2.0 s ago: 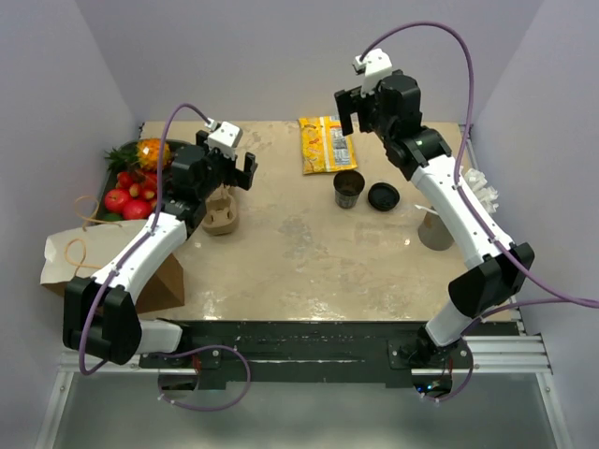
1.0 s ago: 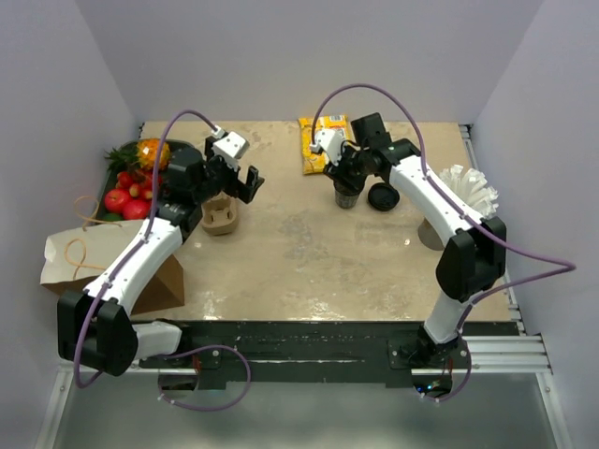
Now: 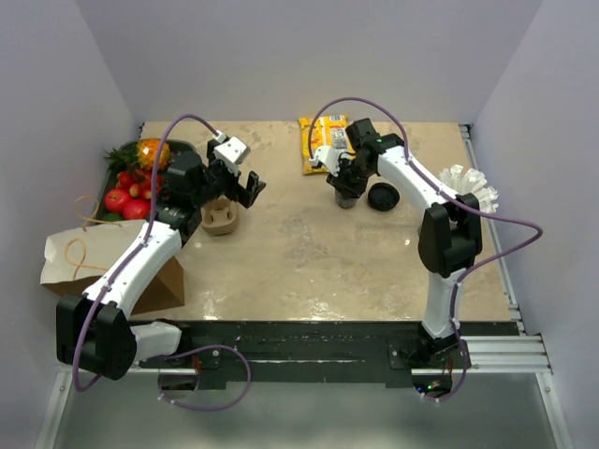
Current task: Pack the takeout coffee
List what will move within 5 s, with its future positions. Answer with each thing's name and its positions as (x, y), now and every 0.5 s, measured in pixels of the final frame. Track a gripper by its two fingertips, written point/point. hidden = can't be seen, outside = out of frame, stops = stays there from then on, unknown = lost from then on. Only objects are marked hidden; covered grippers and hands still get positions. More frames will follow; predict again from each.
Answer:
robot's right gripper: (345, 198)/(346, 193) (343, 191)/(344, 187) (343, 194)/(344, 189) (343, 193)/(344, 190) (343, 194)/(344, 191) (344, 194)/(344, 193) (343, 188)/(343, 188) (341, 188)/(343, 178) (342, 192)/(344, 185) (342, 195)/(344, 190) (343, 195)/(344, 192)

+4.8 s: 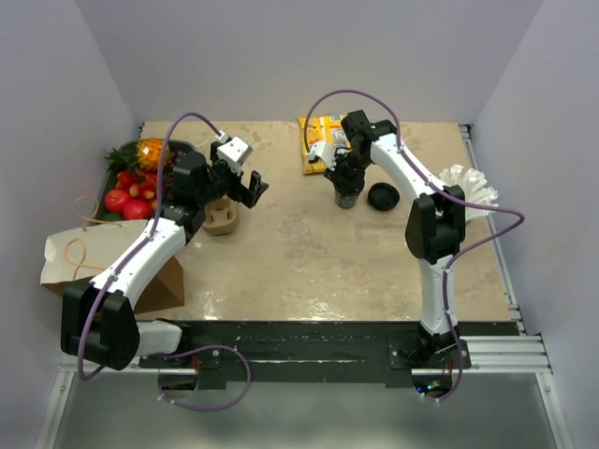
dark translucent cup (inner): (348, 188) (348, 188) (348, 188) (347, 187) (343, 186) (336, 177) (308, 173) (299, 220) stops
dark translucent cup (outer): (348, 190) (348, 190) (348, 190) (347, 190) (342, 188) (333, 185) (332, 185) hidden hidden (332, 185) (332, 185)
robot's left gripper: (242, 165)/(267, 185) (242, 165)/(267, 185) (242, 164)/(267, 184) (242, 164)/(267, 184) (243, 168)/(268, 187) (250, 175)/(274, 194) (233, 172)/(260, 187) (208, 167)/(238, 173) (206, 171)/(237, 177) (208, 171)/(238, 177) (215, 173)/(243, 180)
robot's right gripper: (343, 196)/(344, 193) (343, 194)/(344, 192) (343, 195)/(343, 192) (343, 194)/(343, 193) (341, 190)/(341, 190) (332, 176)/(332, 176) (315, 175)/(315, 175) (301, 229)/(301, 229) (298, 235)/(298, 230) (294, 208)/(295, 200) (369, 185)/(373, 179)

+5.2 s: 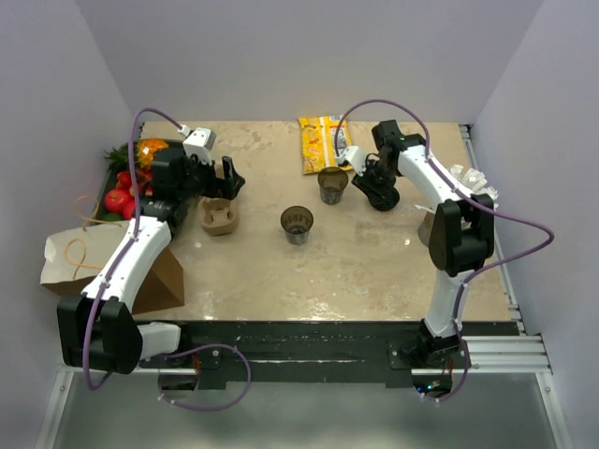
robot's right gripper: (373, 202)/(377, 195) (379, 203)/(381, 197) (379, 207)/(382, 200) (379, 208)/(381, 203) (380, 205)/(380, 204) (379, 199)/(379, 198) (375, 188)/(379, 182) (373, 203)/(376, 197) stops

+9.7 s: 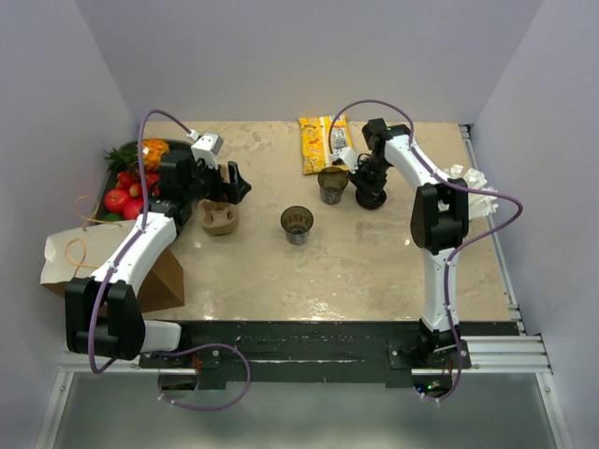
black cup lid: (371, 195) (371, 197) (371, 196) (370, 184) (348, 180) (311, 193) (310, 194) (310, 194) (308, 195) (298, 207) (293, 214)
robot's left gripper: (224, 180)/(250, 186) (224, 180)/(250, 187) (224, 180)/(250, 187) (225, 180)/(250, 187) (266, 178)/(283, 207) (299, 169)/(300, 202) (312, 183)/(308, 208) (311, 189)/(309, 201) (308, 192)/(307, 200) (287, 183)/(291, 193) (286, 191)/(294, 199)
robot's right gripper: (367, 202)/(367, 202) (365, 204)/(367, 202) (365, 204)/(365, 203) (368, 182)/(368, 182) (352, 174)/(352, 174) (316, 197)/(316, 197) (317, 197)/(317, 197) (313, 200)/(313, 200) (311, 193)/(311, 186) (330, 162)/(336, 155) (320, 180)/(326, 174)

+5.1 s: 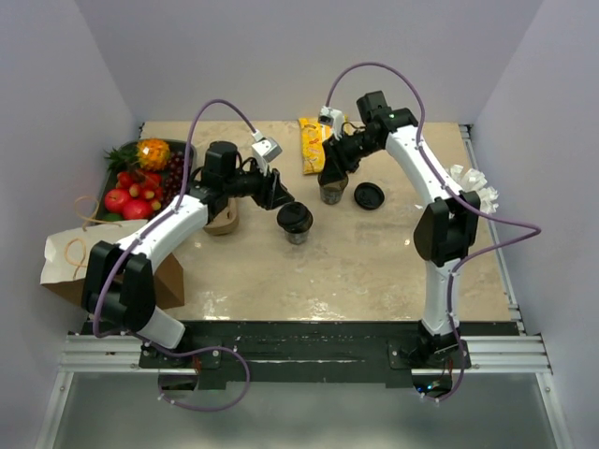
dark translucent cup (inner): (297, 224) (297, 224) (297, 224) (297, 225) (299, 228) (300, 232) (299, 235) (299, 236) stops
black cup lid: (293, 215) (293, 215) (294, 215) (295, 216) (298, 220) (299, 224) (299, 227) (299, 229) stops
robot's left gripper: (287, 190)/(294, 199) (280, 192)/(292, 201) (282, 203)/(294, 211) (284, 207)/(295, 215) (290, 212)/(300, 220) (292, 212)/(301, 220) (295, 214)/(304, 224) (295, 215)/(304, 227) (296, 215)/(305, 227) (297, 217)/(306, 232) (296, 216)/(305, 233)
robot's right gripper: (320, 183)/(326, 177) (309, 197)/(318, 192) (324, 213)/(332, 209) (329, 234)/(332, 233) (318, 233)/(321, 232) (316, 234)/(319, 233) (314, 231)/(317, 231) (313, 232)/(316, 231) (311, 229)/(316, 228) (310, 221)/(318, 219) (315, 214)/(324, 211)

